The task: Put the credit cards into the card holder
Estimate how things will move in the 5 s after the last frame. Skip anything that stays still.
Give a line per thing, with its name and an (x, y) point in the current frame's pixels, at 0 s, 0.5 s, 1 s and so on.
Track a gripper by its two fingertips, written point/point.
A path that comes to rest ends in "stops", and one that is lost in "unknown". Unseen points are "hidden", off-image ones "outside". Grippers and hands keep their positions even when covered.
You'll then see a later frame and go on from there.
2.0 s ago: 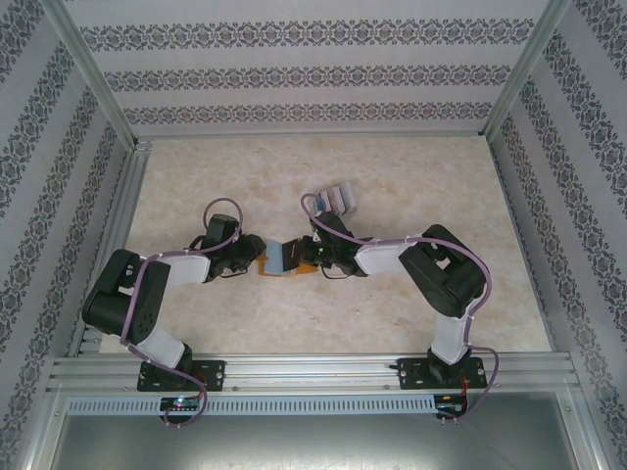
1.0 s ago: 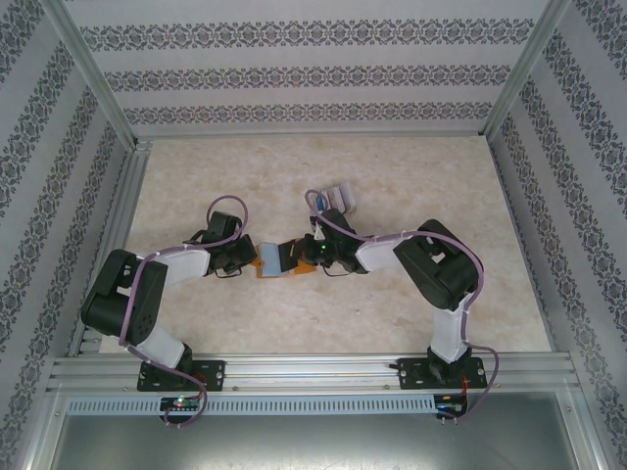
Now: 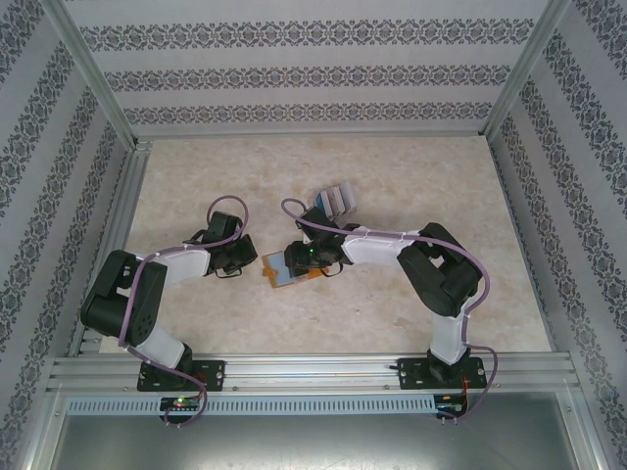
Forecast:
robot's left gripper: (253, 256)/(253, 256) (266, 253)/(267, 253) (275, 268)/(275, 268) (272, 267)/(272, 267) (270, 268)/(270, 268) stops
robot's right gripper: (290, 260)/(304, 260) (295, 261)/(305, 261) (297, 261)/(303, 261) (298, 260)/(301, 260) (296, 261)/(299, 261) (297, 263)/(309, 262) (302, 262)/(312, 261) (300, 260)/(308, 258) (298, 262)/(306, 260) (301, 258)/(309, 256) (297, 250)/(306, 249)

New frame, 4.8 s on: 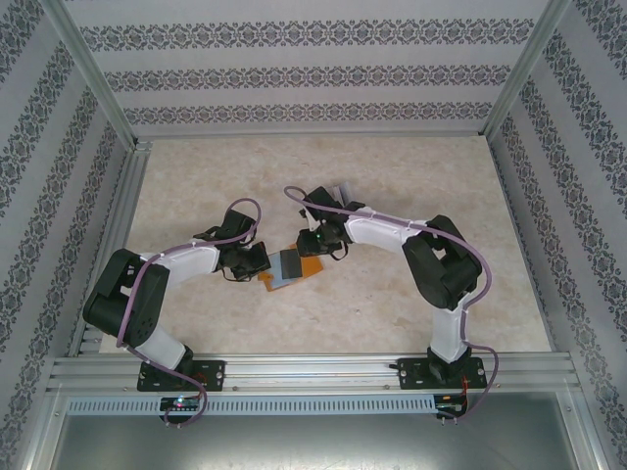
robot's right gripper: (303, 252)/(311, 250) (291, 249)/(300, 248) (283, 255)/(291, 254) (273, 241)/(281, 239) (273, 252)/(282, 250) (269, 256)/(277, 255) (272, 247)/(281, 246) (273, 254)/(282, 252) (271, 256)/(279, 255) (270, 240)/(280, 239) (288, 263)/(297, 262)

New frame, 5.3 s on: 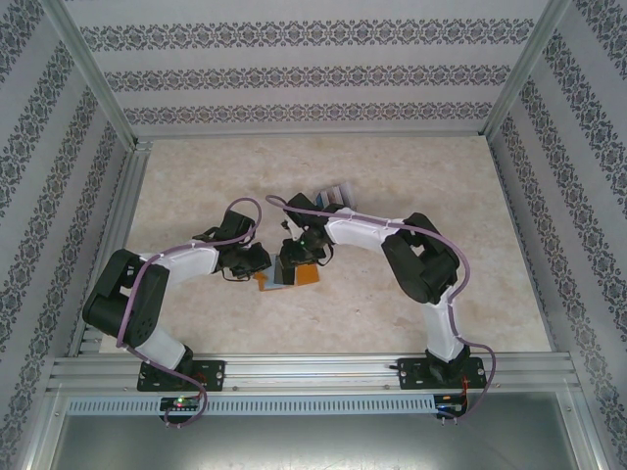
black credit card: (284, 269) (277, 269) (274, 269) (274, 269) (272, 270) (271, 272) (275, 273) (275, 273) (274, 272) (275, 269) (277, 262)
robot's left gripper: (263, 267)/(267, 265) (260, 266)/(265, 264) (239, 265)/(246, 262) (250, 270)/(250, 270) (250, 270)/(251, 270) (251, 275)/(251, 275) (254, 277)/(254, 276) (254, 277)/(254, 277) (254, 276)/(254, 276) (258, 261)/(259, 261) (261, 254)/(261, 254)
robot's right gripper: (287, 266)/(296, 264) (279, 262)/(288, 261) (277, 264)/(286, 264) (275, 264)/(284, 264) (272, 262)/(272, 262) (271, 265)/(276, 266) (276, 265)/(287, 265) (282, 268)/(285, 268) (276, 268)/(279, 268) (274, 267)/(283, 266) (271, 261)/(285, 261)

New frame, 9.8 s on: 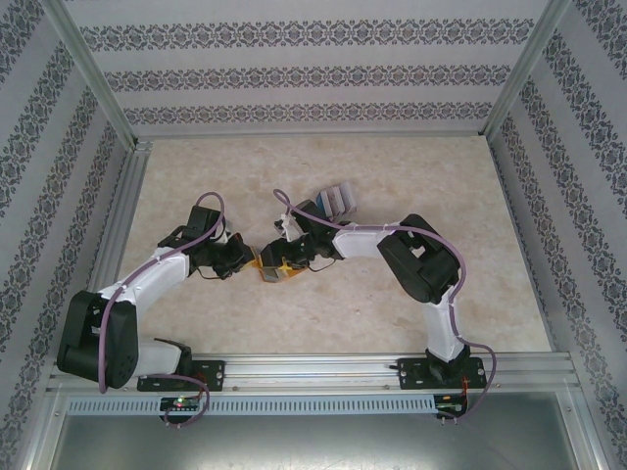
robot's left gripper: (254, 260)/(254, 259) (254, 259)/(254, 259) (253, 259)/(253, 259) (251, 260)/(251, 260) (248, 266)/(248, 266) (246, 272)/(246, 271) (247, 267)/(247, 267) (248, 263)/(248, 263) stops

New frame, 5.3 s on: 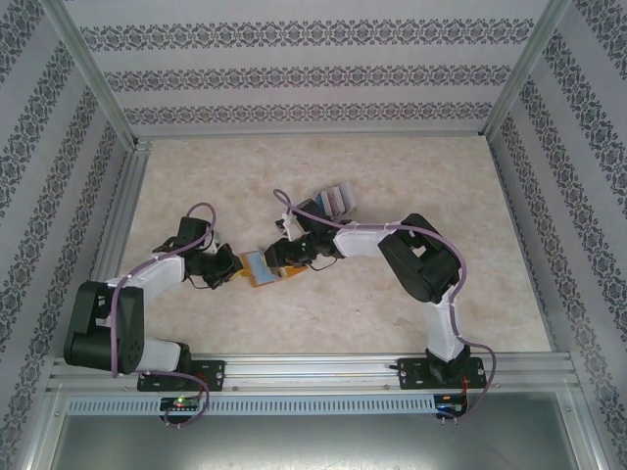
robot's left gripper: (243, 269)/(243, 269) (239, 274)/(239, 274) (216, 246)/(222, 241) (247, 250)/(248, 250) (256, 265)/(257, 265) (258, 263)/(258, 263) (256, 263)/(256, 263) (257, 250)/(257, 250) (277, 251)/(277, 251) (281, 243)/(281, 243) (295, 222)/(298, 220)
robot's right gripper: (266, 265)/(276, 265) (267, 263)/(276, 265) (267, 262)/(275, 264) (267, 261)/(275, 264) (267, 260)/(276, 264) (281, 254)/(292, 259) (300, 254)/(309, 257) (301, 258)/(304, 259) (296, 257)/(304, 258) (315, 236)/(327, 238) (348, 205)/(361, 208)

